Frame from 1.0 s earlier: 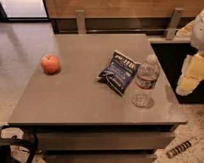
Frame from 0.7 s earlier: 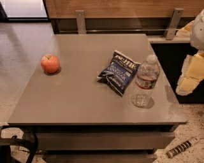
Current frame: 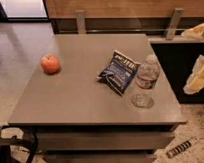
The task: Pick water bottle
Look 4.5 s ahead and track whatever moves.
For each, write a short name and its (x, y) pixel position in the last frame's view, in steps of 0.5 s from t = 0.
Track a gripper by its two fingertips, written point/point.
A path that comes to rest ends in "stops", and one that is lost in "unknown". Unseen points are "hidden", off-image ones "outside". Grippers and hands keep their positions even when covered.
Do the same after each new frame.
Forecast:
clear plastic water bottle: (146, 82) (146, 82) (146, 82) (146, 82) (146, 82) (145, 82) (145, 82) (144, 83) (144, 83) (144, 77)
robot gripper: (182, 34)/(185, 91) (177, 43)/(180, 98) (169, 50)/(172, 103) (160, 55)/(162, 105) (154, 57)/(155, 105) (149, 65)/(148, 103) (142, 74)/(136, 93) (141, 75)/(135, 92) (140, 75)/(135, 92) (140, 70)/(135, 87)

